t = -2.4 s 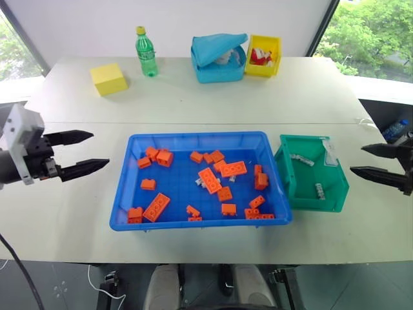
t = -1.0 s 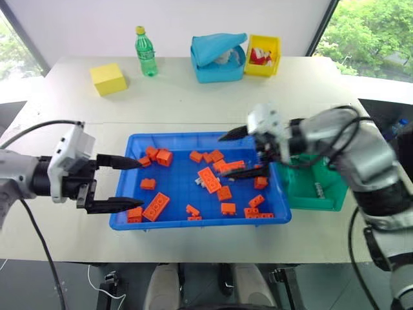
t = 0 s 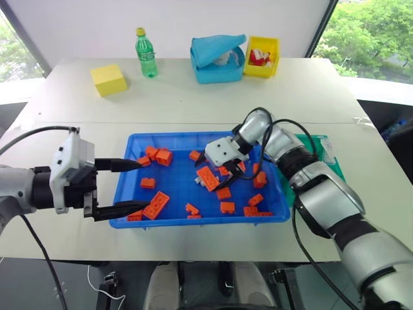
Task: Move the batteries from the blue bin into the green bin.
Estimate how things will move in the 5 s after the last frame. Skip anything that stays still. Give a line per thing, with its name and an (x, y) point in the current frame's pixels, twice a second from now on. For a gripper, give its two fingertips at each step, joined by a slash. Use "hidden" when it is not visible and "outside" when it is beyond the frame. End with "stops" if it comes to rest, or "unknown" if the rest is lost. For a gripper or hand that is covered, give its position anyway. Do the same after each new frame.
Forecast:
long orange toy brick: (209, 180) (207, 179) (179, 179) (152, 193) (145, 197) stops
gray battery: (202, 179) (202, 179) (202, 179) (204, 177) (202, 177) (200, 177) (197, 176) (209, 172) (273, 152) (297, 170) hidden
gray battery: hidden hidden (231, 172) (231, 172) (231, 172) (231, 172) (233, 173) (243, 175) (243, 175) (243, 175) hidden
left gripper: (142, 165)/(150, 203) (145, 159)/(153, 197) (146, 154)/(155, 192) (148, 154)/(155, 192) (148, 151)/(156, 188) (150, 150)/(157, 186) (151, 149)/(158, 185) (153, 148)/(160, 184) (162, 148)/(167, 182) (168, 146)/(172, 180) (168, 145)/(173, 179)
right gripper: (195, 166)/(215, 190) (197, 168)/(213, 191) (171, 167)/(186, 192) (154, 170)/(168, 196) (174, 168)/(183, 186) (193, 166)/(199, 176) (197, 168)/(203, 176) (208, 169)/(210, 176) (277, 151)/(274, 158) (283, 128)/(277, 146) (233, 145)/(231, 168)

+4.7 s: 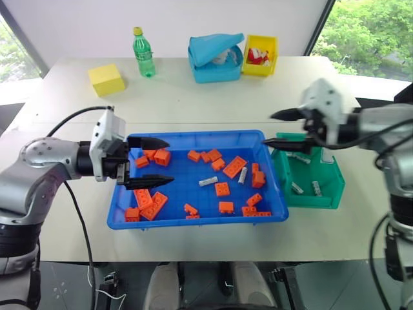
gray battery: (208, 182) (208, 182) (223, 171) (281, 134) (305, 172) (305, 172) hidden (305, 172) (305, 172) hidden hidden
left gripper: (170, 145)/(174, 179) (167, 146)/(173, 180) (168, 144)/(174, 178) (173, 142)/(178, 175) (178, 142)/(182, 175) (179, 145)/(184, 179) (175, 142)/(181, 175) (176, 136)/(182, 169) stops
right gripper: (270, 117)/(261, 142) (208, 163)/(210, 185) (217, 168)/(217, 176) (280, 125)/(274, 135) (298, 146)/(284, 165) (248, 158)/(241, 183) (242, 159)/(236, 184) (236, 145)/(233, 172) (243, 158)/(244, 179) (238, 173)/(241, 186) (242, 142)/(242, 149)

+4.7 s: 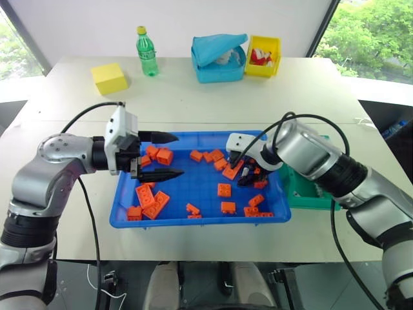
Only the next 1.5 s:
gray battery: (244, 174) hidden (319, 158) (306, 175)
left gripper: (179, 139)/(185, 172) (177, 138)/(182, 170) (171, 132)/(176, 162) (153, 131)/(160, 158)
right gripper: (237, 174)/(237, 184) (246, 120)/(245, 126) (292, 130)/(281, 139) (335, 141)/(318, 162)

